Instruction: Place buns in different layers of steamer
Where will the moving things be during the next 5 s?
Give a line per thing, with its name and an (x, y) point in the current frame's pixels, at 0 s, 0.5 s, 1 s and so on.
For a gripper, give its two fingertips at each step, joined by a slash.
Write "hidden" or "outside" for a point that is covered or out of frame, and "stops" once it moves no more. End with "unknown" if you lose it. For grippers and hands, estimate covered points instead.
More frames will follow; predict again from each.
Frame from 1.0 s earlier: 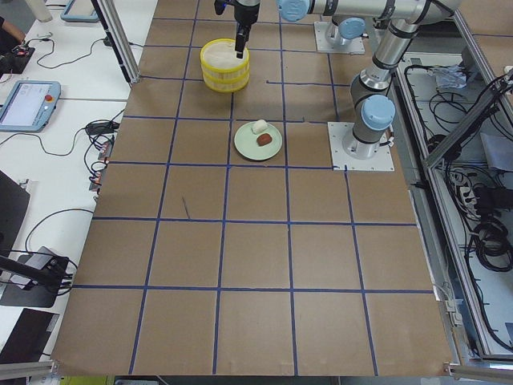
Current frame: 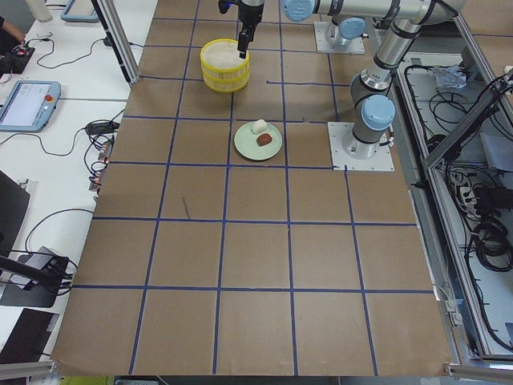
white bun: (259, 126) (259, 126) (259, 126) (259, 126) (252, 121) (246, 115) (238, 100) (228, 68) stops
yellow steamer layer: (224, 59) (224, 59) (224, 59) (224, 59) (225, 54) (226, 48) (228, 41) (230, 31) stops
robot's left gripper: (243, 60)/(250, 45) (249, 90)/(257, 74) (254, 118)/(261, 103) (259, 129)/(265, 115) (260, 129)/(264, 115) (260, 128)/(262, 123) (237, 99)/(238, 97) (229, 66)/(229, 65) (230, 59)/(229, 57) (229, 70)/(227, 57) (241, 108)/(244, 94)
robot's right gripper: outside (233, 1)/outside (222, 32)/(221, 22) (224, 47)/(224, 39) (226, 47)/(226, 45) (226, 43)/(226, 42) (226, 27)/(226, 26) (226, 18)/(226, 17) stops

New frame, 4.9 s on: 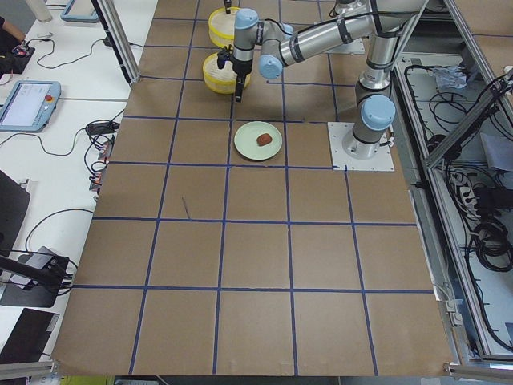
brown bun: (264, 140) (264, 140) (264, 139) (263, 137) (247, 103) (232, 68) (224, 50) stops
yellow steamer layer: (232, 28) (229, 43) (227, 57) stops
robot's left gripper: (237, 97)/(239, 85) (254, 134)/(257, 120) (259, 146)/(261, 131) (264, 142)/(265, 135) (245, 104)/(246, 101) (231, 65)/(231, 63) (226, 51)/(225, 49) (225, 54)/(224, 38) (220, 60)/(222, 44) (222, 68)/(226, 52) (245, 54)/(248, 37)
robot's right gripper: (229, 14)/(229, 13) (227, 33)/(227, 32) (229, 44)/(229, 43) (227, 46)/(227, 45) (228, 46)/(228, 45) (226, 46)/(227, 36) (229, 12)/(231, 1) outside outside outside outside

